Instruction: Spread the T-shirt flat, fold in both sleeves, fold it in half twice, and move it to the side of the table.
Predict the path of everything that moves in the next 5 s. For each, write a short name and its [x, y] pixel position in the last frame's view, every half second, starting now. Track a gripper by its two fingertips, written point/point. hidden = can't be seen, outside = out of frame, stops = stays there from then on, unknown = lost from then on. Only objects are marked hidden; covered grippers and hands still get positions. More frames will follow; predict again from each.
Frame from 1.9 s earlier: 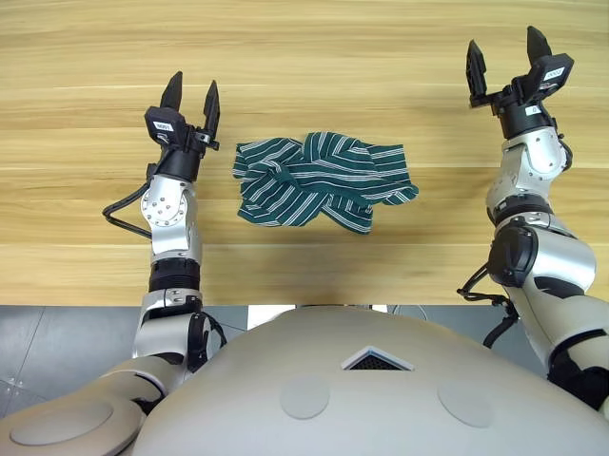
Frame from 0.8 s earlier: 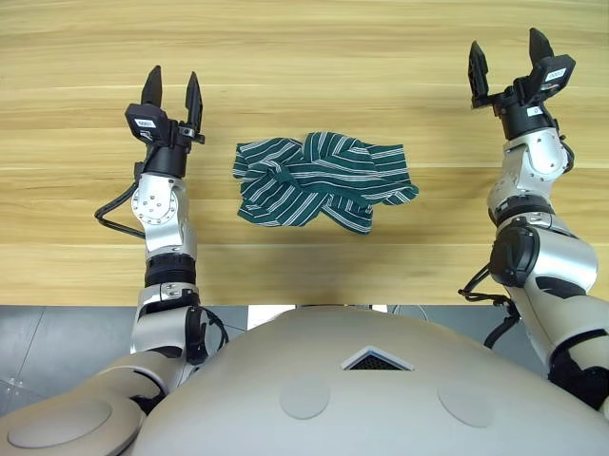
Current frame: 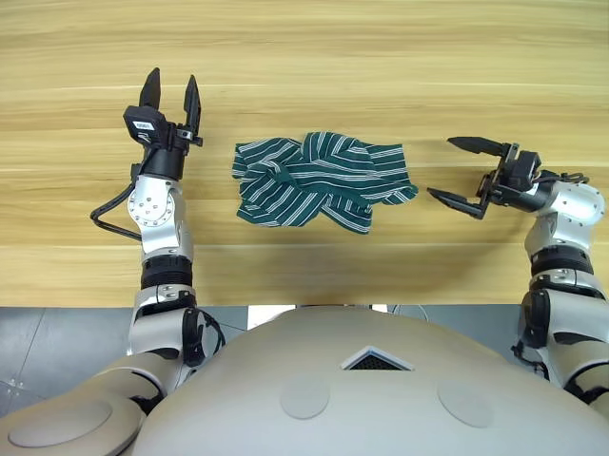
green striped T-shirt: [320, 180] [320, 180] [320, 180] [320, 180] [320, 180] [320, 179] [317, 142] [316, 69] [316, 33] [309, 33] [311, 70]
left gripper: [157, 67]/[192, 75] [159, 67]/[195, 76] [175, 92]/[206, 105] [208, 139]/[231, 159] [235, 153]/[256, 173] [250, 168]/[262, 180] [228, 108]/[234, 114] outside outside [251, 80]/[254, 85] [250, 120]/[255, 132]
right gripper: [447, 140]/[427, 189] [419, 164]/[409, 196] [401, 181]/[398, 197] [401, 185]/[400, 191] [401, 185]/[400, 191] [401, 184]/[400, 190] [422, 95]/[419, 102] outside outside [404, 40]/[402, 47] [408, 82]/[408, 93]

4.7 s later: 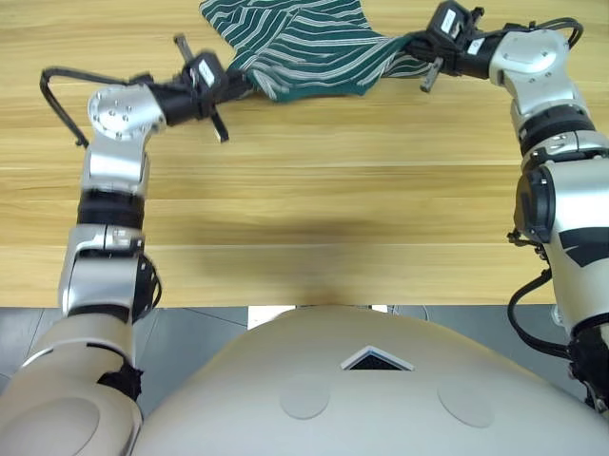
green striped T-shirt: [306, 33] [314, 95] [322, 157] [326, 169] [325, 169] [325, 169] [330, 168] [335, 167] stops
left gripper: [251, 80]/[254, 85] [249, 147]/[256, 163] [246, 215]/[258, 240] [182, 201]/[202, 215] [205, 200]/[212, 202] [218, 203]/[223, 206] [248, 204]/[252, 208] [277, 206]/[281, 209] [286, 205]/[293, 215] [287, 213]/[305, 229] [286, 179]/[308, 202]
right gripper: [404, 40]/[402, 47] [410, 111]/[412, 125] [415, 182]/[422, 203] [371, 188]/[373, 206] [371, 184]/[372, 201] [370, 185]/[372, 203] [367, 187]/[369, 206] [364, 189]/[366, 208] [363, 191]/[364, 210] [405, 148]/[397, 169] [444, 158]/[430, 179]

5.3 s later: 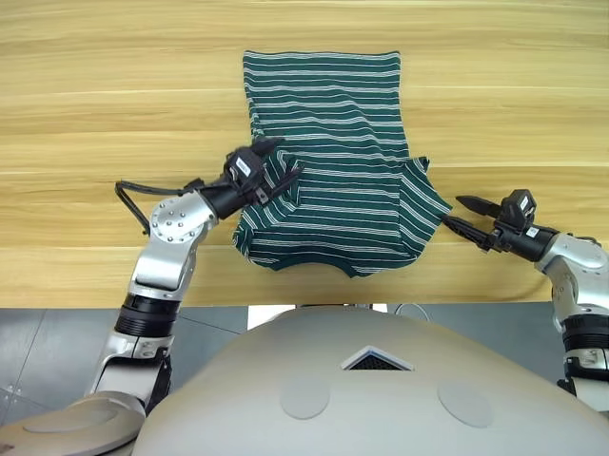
green striped T-shirt: [333, 169] [332, 168] [332, 168] [328, 167] [323, 167] [322, 167] [323, 167] [323, 167] [323, 167] [323, 167] [323, 161]
left gripper: [284, 139]/[303, 168] [272, 175]/[293, 198] [281, 185]/[300, 209] [285, 201]/[304, 224] [289, 217]/[309, 240] [295, 224]/[313, 248] [295, 226]/[313, 250] [294, 227]/[312, 251] [294, 227]/[312, 251] [295, 228]/[313, 251] [299, 231]/[315, 257]
right gripper: [456, 197]/[441, 218] [434, 212]/[427, 223] [435, 211]/[430, 218] [409, 217]/[405, 224] [383, 224]/[380, 231] [370, 222]/[372, 240] [396, 185]/[395, 210] [404, 162]/[399, 186] [387, 159]/[384, 184] [368, 158]/[364, 184] [363, 151]/[358, 177]

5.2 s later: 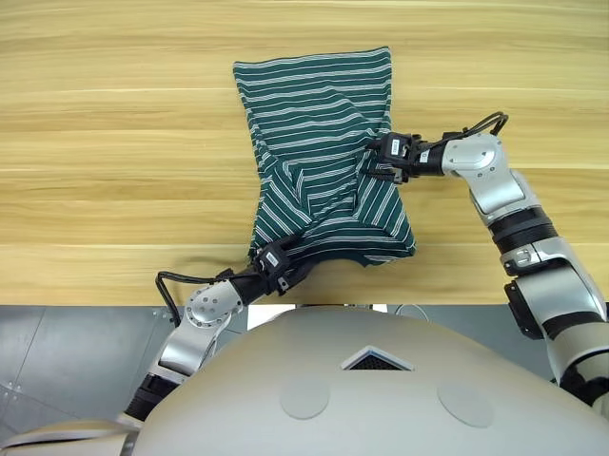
green striped T-shirt: [323, 158] [320, 166] [319, 166] [319, 166] [319, 166] [319, 164] [318, 162] [322, 173] [326, 180] [319, 154] [313, 132]
left gripper: [302, 234]/[317, 260] [294, 222]/[314, 243] [226, 206]/[246, 235] [198, 204]/[214, 239] [230, 219]/[239, 254] [254, 221]/[261, 252] [263, 230]/[267, 249] [264, 246]/[265, 251] [259, 223]/[260, 229] [251, 156]/[253, 162] [245, 104]/[248, 110]
right gripper: [365, 145]/[361, 171] [358, 147]/[356, 178] [396, 188]/[395, 221] [410, 215]/[412, 250] [392, 220]/[399, 251] [386, 222]/[394, 241] [389, 226]/[393, 234] [405, 229]/[411, 239] [421, 207]/[427, 219] [402, 140]/[403, 150] [385, 85]/[383, 93]

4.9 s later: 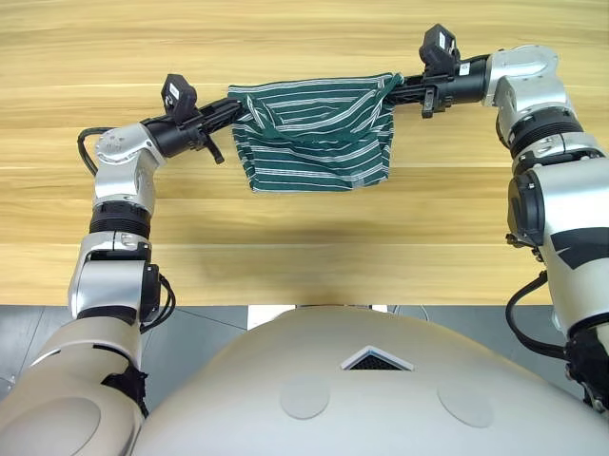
green striped T-shirt: [313, 133] [314, 129] [315, 127] [315, 127] [315, 127] [313, 128] [337, 152] [413, 149] [393, 153] [341, 164] [299, 172]
left gripper: [244, 102]/[246, 108] [252, 111]/[256, 117] [239, 99]/[248, 104] [193, 63]/[204, 66] [171, 47]/[186, 51] [171, 52]/[187, 55] [187, 54]/[203, 59] [207, 54]/[223, 60] [212, 55]/[228, 62] [212, 58]/[229, 66] [210, 71]/[226, 80]
right gripper: [386, 86]/[384, 95] [378, 77]/[376, 85] [385, 74]/[375, 93] [410, 37]/[388, 52] [315, 104]/[309, 132] [279, 132]/[270, 157] [321, 167]/[323, 196] [412, 142]/[410, 170] [390, 122]/[377, 147] [330, 132]/[322, 159] [300, 142]/[296, 172]

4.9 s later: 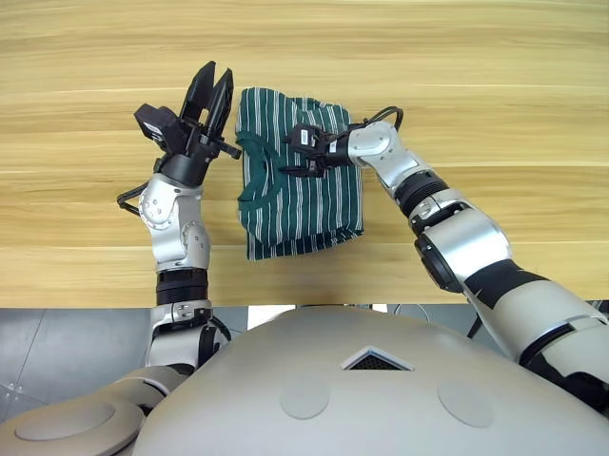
green striped T-shirt: [299, 172] [300, 172] [300, 172] [300, 172] [304, 175] [319, 188] [325, 176] [325, 167] stops
left gripper: [213, 61]/[229, 68] [196, 114]/[211, 128] [238, 217]/[244, 238] [251, 214]/[256, 234] [265, 217]/[263, 232] [266, 217]/[265, 227] [275, 179]/[275, 187] [279, 149]/[280, 157] [273, 135]/[285, 151] [220, 107]/[239, 121] [132, 12]/[167, 26]
right gripper: [283, 140]/[278, 169] [370, 151]/[369, 184] [366, 199]/[375, 235] [342, 195]/[350, 220] [348, 209]/[353, 218] [368, 225]/[372, 236] [377, 177]/[379, 188] [376, 166]/[376, 176] [379, 129]/[373, 149] [376, 88]/[364, 124] [308, 149]/[305, 181]

